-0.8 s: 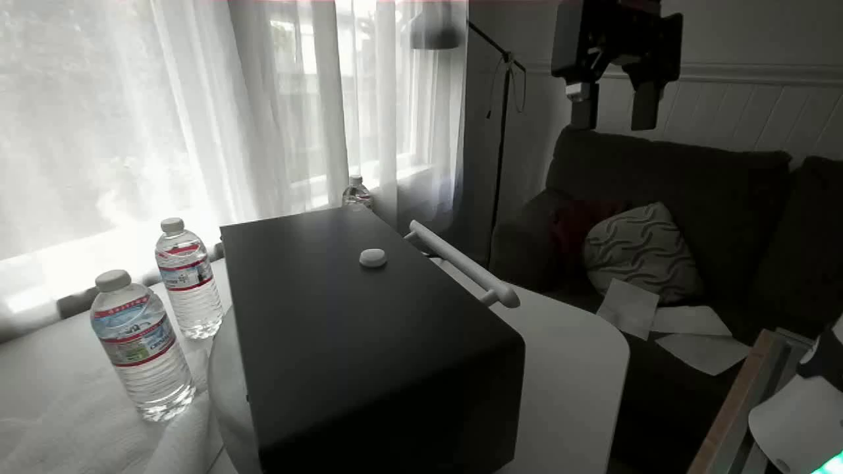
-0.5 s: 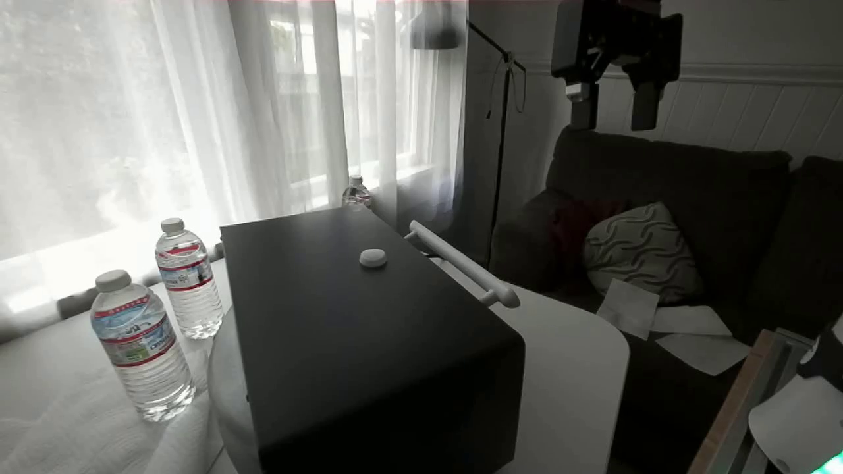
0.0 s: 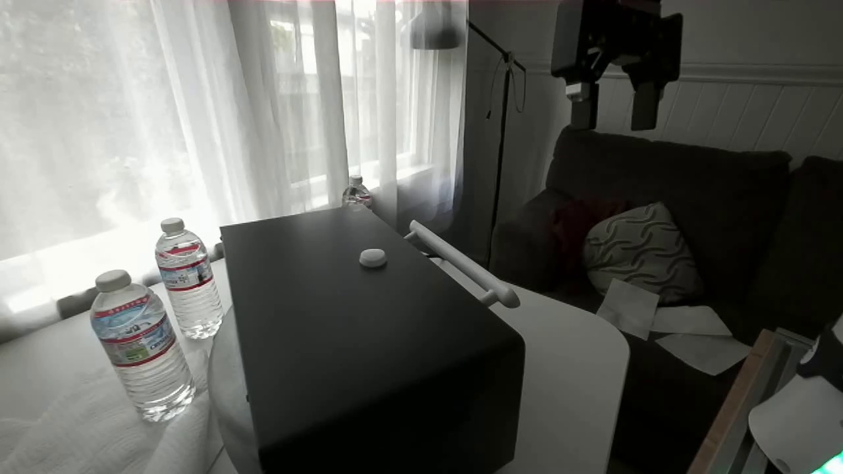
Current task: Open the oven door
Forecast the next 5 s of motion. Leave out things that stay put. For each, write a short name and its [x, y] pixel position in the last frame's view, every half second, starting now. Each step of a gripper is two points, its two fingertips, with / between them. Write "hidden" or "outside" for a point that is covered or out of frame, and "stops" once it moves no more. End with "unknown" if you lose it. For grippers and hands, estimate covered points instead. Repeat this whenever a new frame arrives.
oven door with white handle: [461, 324] [461, 324] [461, 324] [461, 324] [461, 324] [461, 324] [461, 324] [464, 323] [474, 323] [488, 327] [500, 338]
gripper: [641, 129]/[586, 131] [616, 143]/[557, 147] [545, 177]/[483, 180] [499, 199]/[441, 205] [474, 214]/[418, 223] [474, 217]/[419, 226] [479, 232]/[424, 242] [491, 241]/[436, 251] [505, 244]/[453, 247] [532, 253]/[490, 250] [551, 265]/[516, 260]

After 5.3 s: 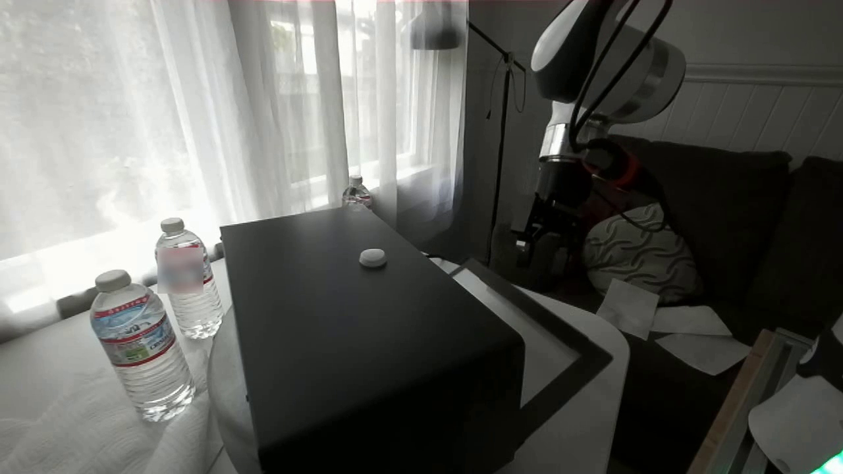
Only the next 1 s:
gripper: [557, 275]/[524, 269] [562, 284]/[529, 279] [549, 247]/[508, 245]

